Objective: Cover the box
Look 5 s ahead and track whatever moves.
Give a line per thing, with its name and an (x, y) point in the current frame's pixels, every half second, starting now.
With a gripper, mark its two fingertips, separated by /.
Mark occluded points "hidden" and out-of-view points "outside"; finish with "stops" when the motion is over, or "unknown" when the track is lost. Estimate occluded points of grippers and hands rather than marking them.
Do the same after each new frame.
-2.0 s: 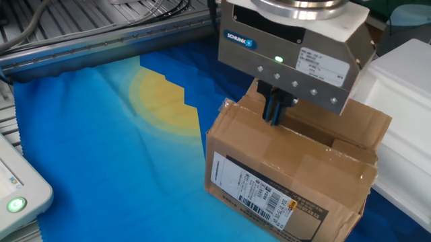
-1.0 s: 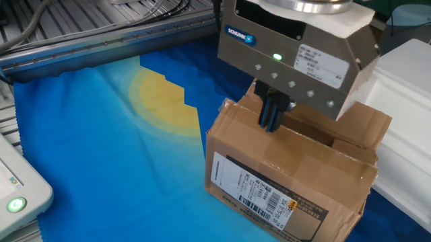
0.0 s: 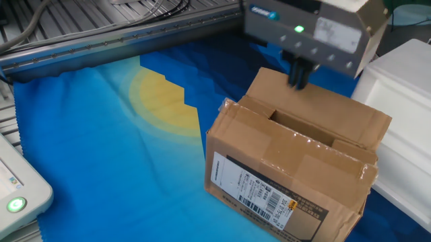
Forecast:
brown cardboard box: (294, 163) (294, 163) (294, 163) (294, 163) (294, 163) (294, 163) (294, 164) (293, 165) (292, 165) (291, 167) (279, 176)
robot gripper: (292, 86)/(300, 89) (310, 75)/(317, 78) (313, 87)/(321, 90) (315, 91)/(322, 94) (316, 84)/(323, 87) (313, 82)/(321, 85) (309, 82)/(317, 84) (306, 88)/(314, 90) (306, 90)/(314, 93) (306, 95)/(314, 97) (305, 111)/(314, 114)

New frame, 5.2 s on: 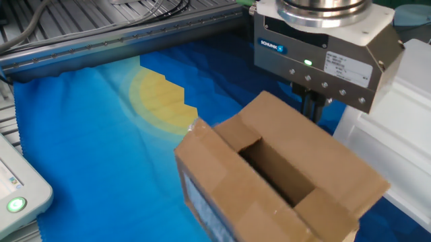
robot gripper: (304, 118)/(313, 122) (311, 128)/(320, 132) (316, 140)/(326, 145) (304, 150)/(314, 155) (291, 149)/(300, 154) (302, 118)/(311, 123) (317, 109)/(325, 114) (314, 128)/(322, 133) (309, 129)/(317, 134) (302, 130)/(310, 135) (297, 138)/(305, 144)

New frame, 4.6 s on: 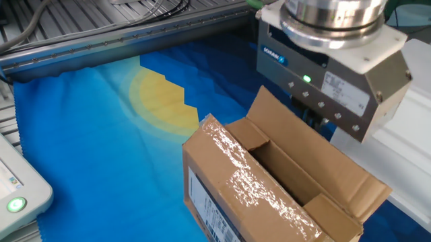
brown cardboard box: (275, 182) (274, 182) (275, 182) (276, 182) (271, 185) (265, 189) (259, 195) (260, 193) (261, 191) (263, 189) (260, 193)
robot gripper: (302, 130)/(310, 135) (296, 141)/(304, 146) (293, 138)/(301, 143) (290, 143)/(298, 148) (285, 148)/(293, 154) (279, 155)/(286, 160) (273, 162)/(280, 168) (279, 154)/(287, 159) (287, 143)/(295, 148) (294, 133)/(303, 137) (280, 146)/(289, 151)

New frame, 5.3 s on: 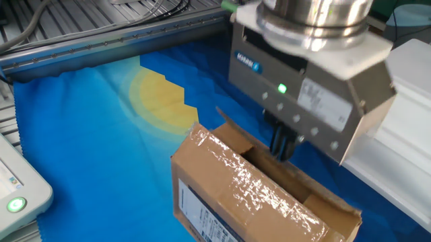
robot gripper: (274, 155)/(283, 161) (261, 178)/(270, 183) (257, 186)/(266, 192) (255, 192)/(264, 197) (259, 186)/(268, 192) (266, 171)/(276, 176) (274, 156)/(284, 161) (276, 145)/(286, 151) (258, 156)/(267, 162) (239, 167)/(248, 173) (234, 173)/(242, 179)

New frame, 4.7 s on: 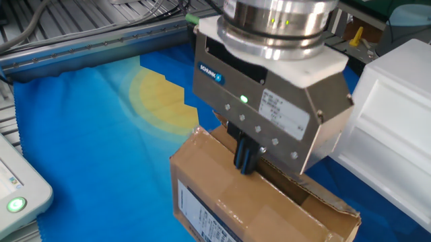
brown cardboard box: (258, 196) (257, 197) (257, 198) (257, 198) (258, 197) (261, 192) (260, 193) (260, 193) (258, 195) (255, 199) (249, 203)
robot gripper: (238, 169)/(246, 174) (232, 176)/(240, 182) (226, 186)/(234, 190) (225, 188)/(233, 192) (239, 174)/(248, 179) (261, 151)/(269, 156) (263, 147)/(272, 152) (266, 143)/(274, 148) (258, 153)/(266, 159) (244, 172)/(253, 177) (235, 182)/(244, 187)

